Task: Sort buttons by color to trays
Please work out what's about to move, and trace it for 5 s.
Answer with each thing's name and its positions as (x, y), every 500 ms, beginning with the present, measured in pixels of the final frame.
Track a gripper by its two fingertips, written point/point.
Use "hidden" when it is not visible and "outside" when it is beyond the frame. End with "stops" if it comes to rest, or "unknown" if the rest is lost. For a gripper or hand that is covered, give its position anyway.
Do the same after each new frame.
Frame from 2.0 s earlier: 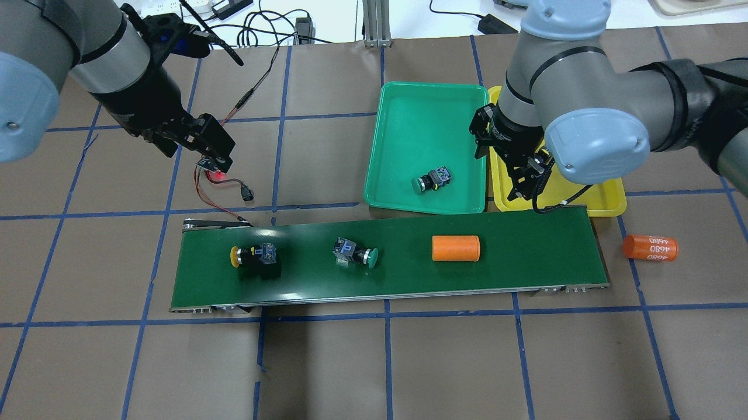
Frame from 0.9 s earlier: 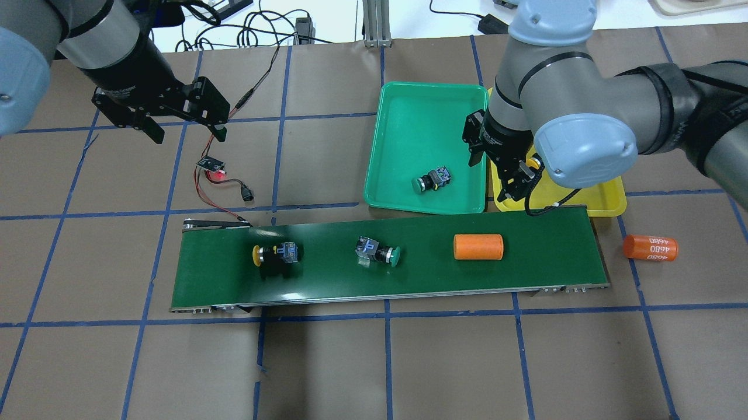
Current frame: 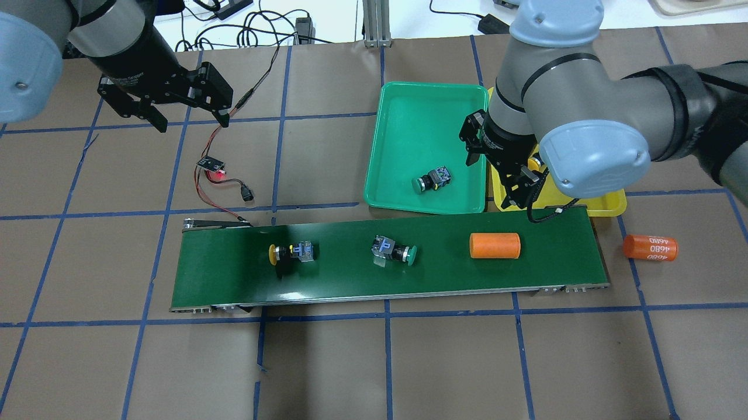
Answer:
yellow push button: (291, 252) (302, 252) (311, 251) (320, 251) (331, 251) (341, 250) (351, 249) (361, 248) (371, 247) (382, 247) (392, 246)
green push button: (395, 251) (405, 251) (415, 249) (424, 249) (435, 248) (444, 247) (453, 246) (462, 243) (472, 229) (500, 193) (524, 163)
plain orange cylinder: (494, 246) (505, 245) (515, 245) (525, 244) (534, 244) (540, 243) hidden (569, 241) (580, 240) (591, 239) (606, 246)
robot's left gripper: (168, 127)/(224, 122) (170, 127)/(226, 123) (173, 125)/(228, 119) (175, 122)/(229, 117) (182, 120)/(235, 115) (194, 135)/(247, 133) (206, 134)/(259, 133) (173, 131)/(230, 129) (159, 153)/(218, 149) stops
robot's right gripper: (473, 165)/(505, 204) (465, 194)/(495, 235) (456, 205)/(481, 247) (451, 212)/(475, 254) (450, 216)/(472, 256) (449, 223)/(471, 262) (449, 229)/(471, 268) (451, 237)/(469, 267) (455, 222)/(463, 236) (480, 176)/(490, 190) (513, 161)/(524, 172)

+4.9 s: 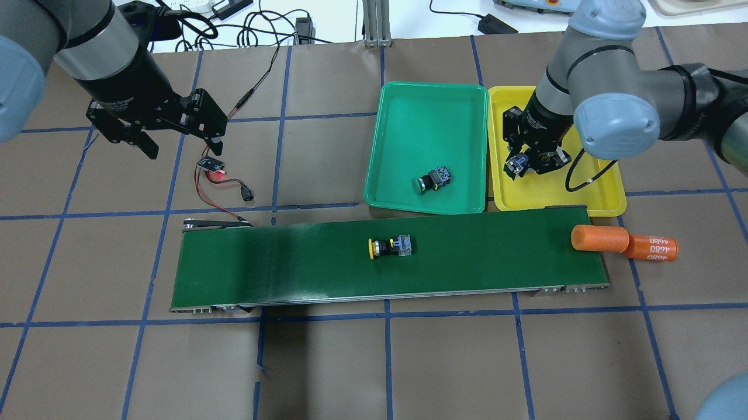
yellow push button: (390, 246) (400, 246) (411, 245) (422, 245) (431, 244) (442, 243) (451, 243) (460, 243) (474, 228) (491, 198) (506, 161)
green push button: (524, 163) (518, 161) (458, 167) (448, 196) (457, 197) stops
plain orange cylinder: (600, 238) (633, 278) stops
robot's right gripper: (511, 161)/(522, 173) (510, 158)/(521, 169) (447, 163)/(460, 173) (430, 154)/(461, 174) (433, 162)/(469, 188) (444, 188)/(474, 222) (452, 217)/(478, 254) (454, 225)/(480, 261) (471, 235)/(485, 254) (489, 201)/(499, 214) (507, 149)/(518, 160)

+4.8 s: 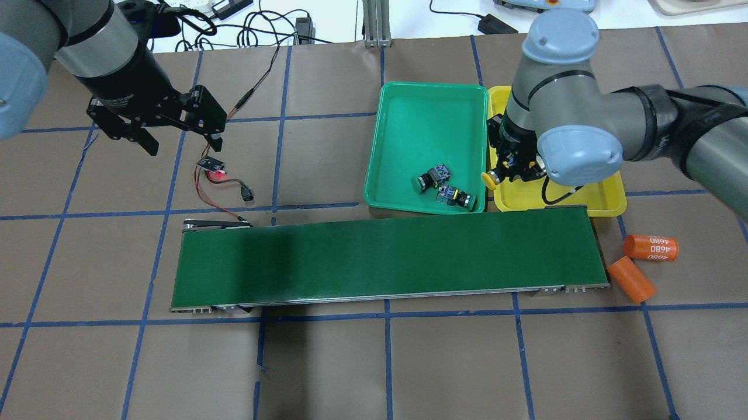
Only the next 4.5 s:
yellow push button: (500, 173) (512, 147) (520, 153) (524, 152) (526, 152) (526, 152) hidden hidden hidden hidden
robot's right gripper: (502, 167)/(512, 179) (513, 140)/(524, 150) (518, 132)/(531, 142) (512, 116)/(545, 140) (497, 113)/(539, 137) (501, 166)/(557, 183) (523, 194)/(589, 201) (529, 189)/(593, 185) (527, 175)/(592, 172) (527, 181)/(591, 178)

